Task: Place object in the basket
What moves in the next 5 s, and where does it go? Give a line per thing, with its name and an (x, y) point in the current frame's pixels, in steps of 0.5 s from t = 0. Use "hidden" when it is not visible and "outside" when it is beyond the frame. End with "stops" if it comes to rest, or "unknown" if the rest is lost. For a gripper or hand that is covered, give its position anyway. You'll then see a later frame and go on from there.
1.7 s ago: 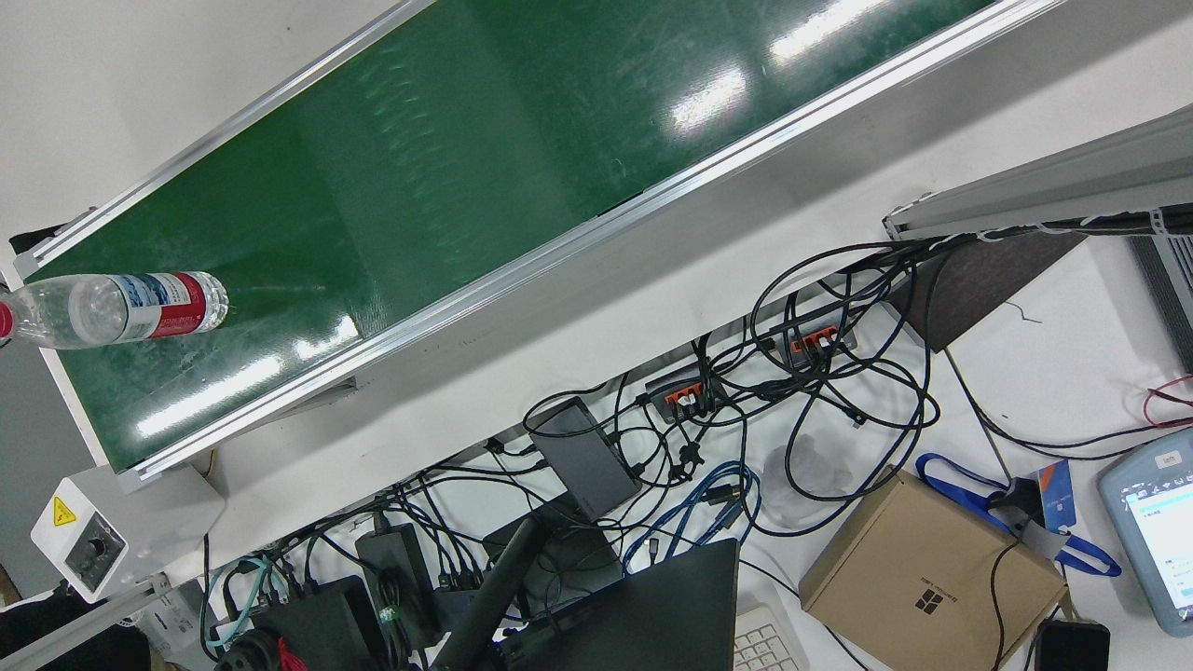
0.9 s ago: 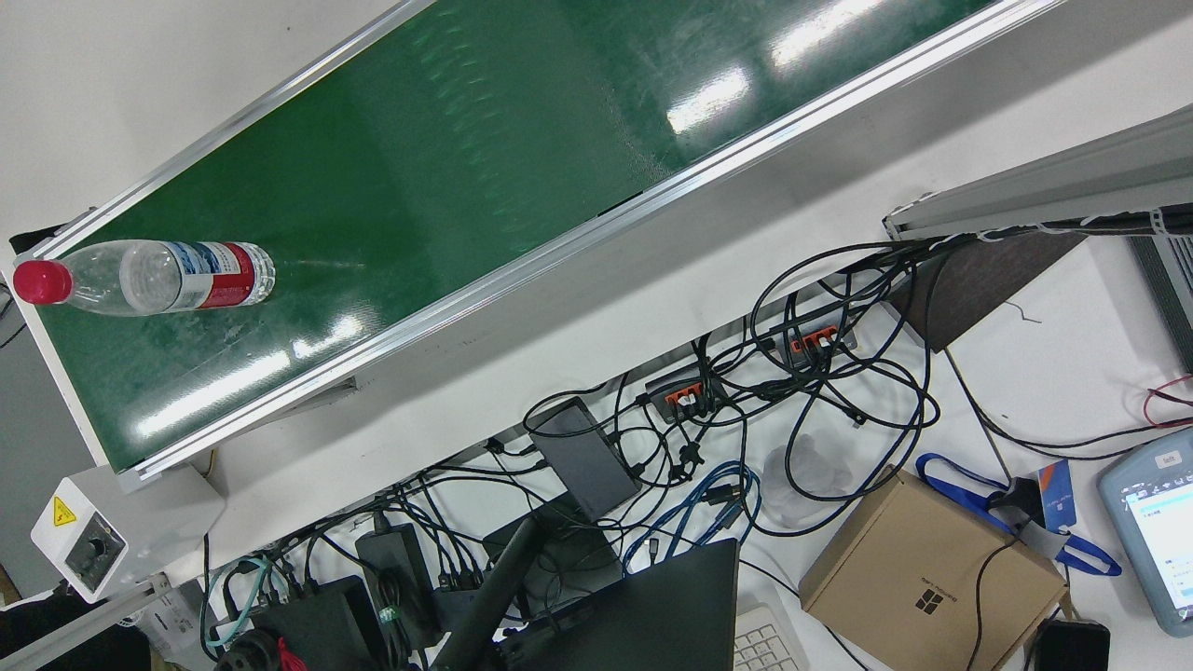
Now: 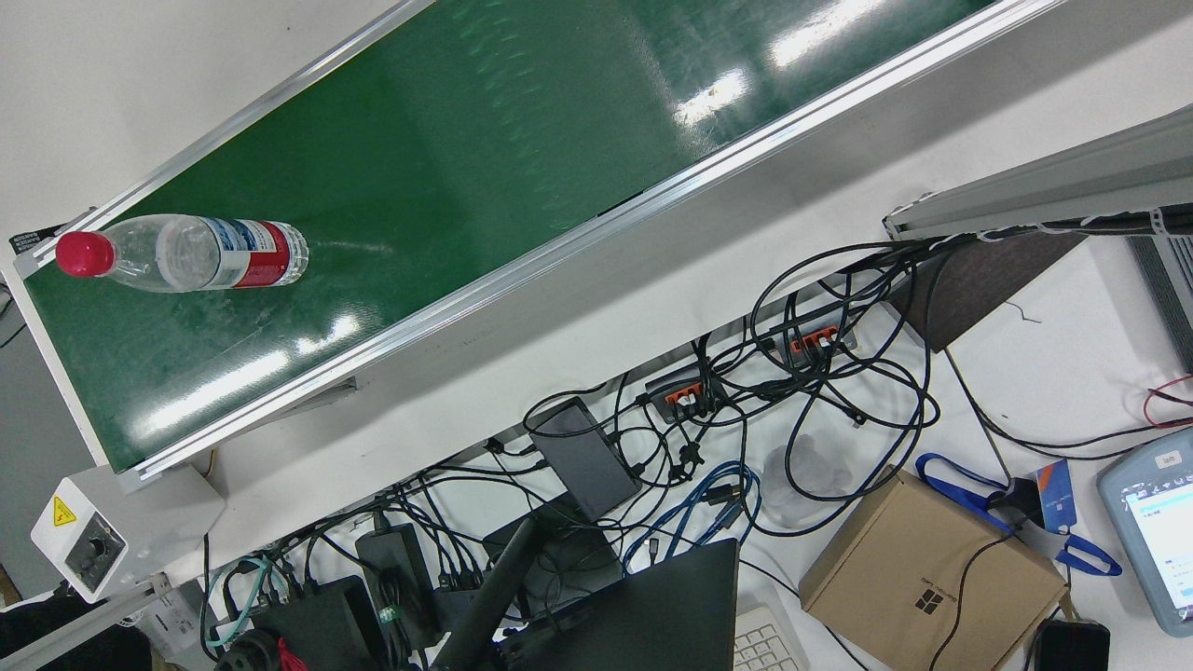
clear water bottle with red cap: (186, 252) (213, 235) (240, 218) (270, 200) (307, 177) (339, 158) (367, 140) (396, 123) (435, 100) (464, 81) (487, 66)

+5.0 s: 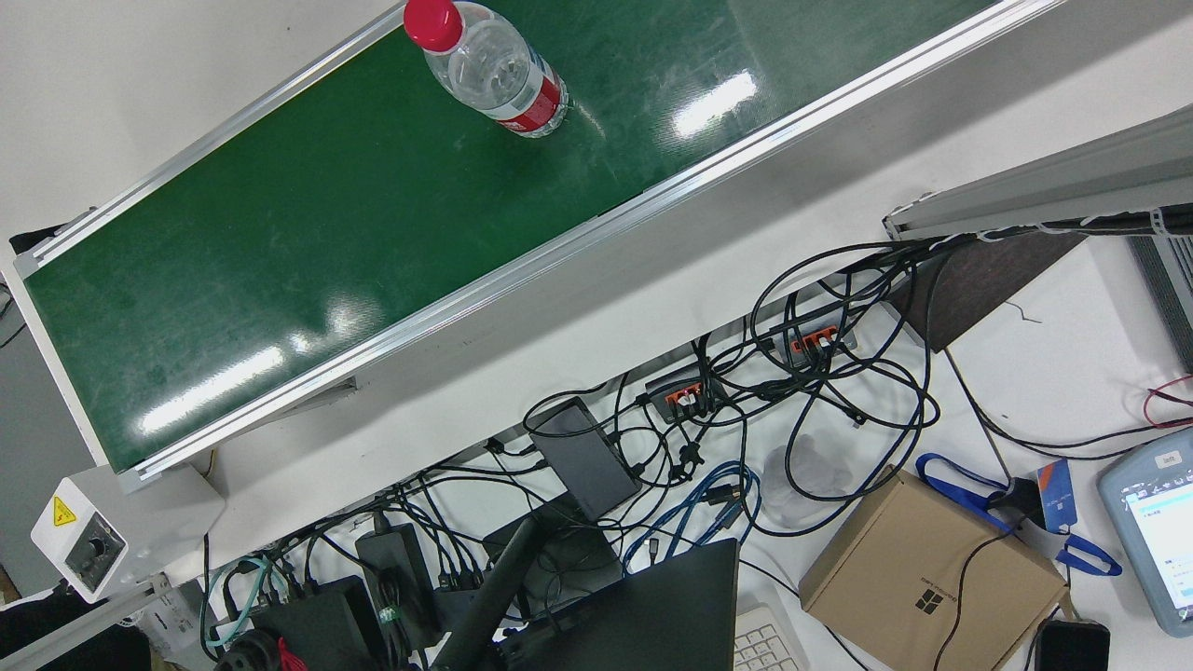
clear water bottle with red cap: (488, 65) (532, 46) (576, 26) (620, 7) (668, 5) (717, 3) hidden hidden hidden hidden hidden

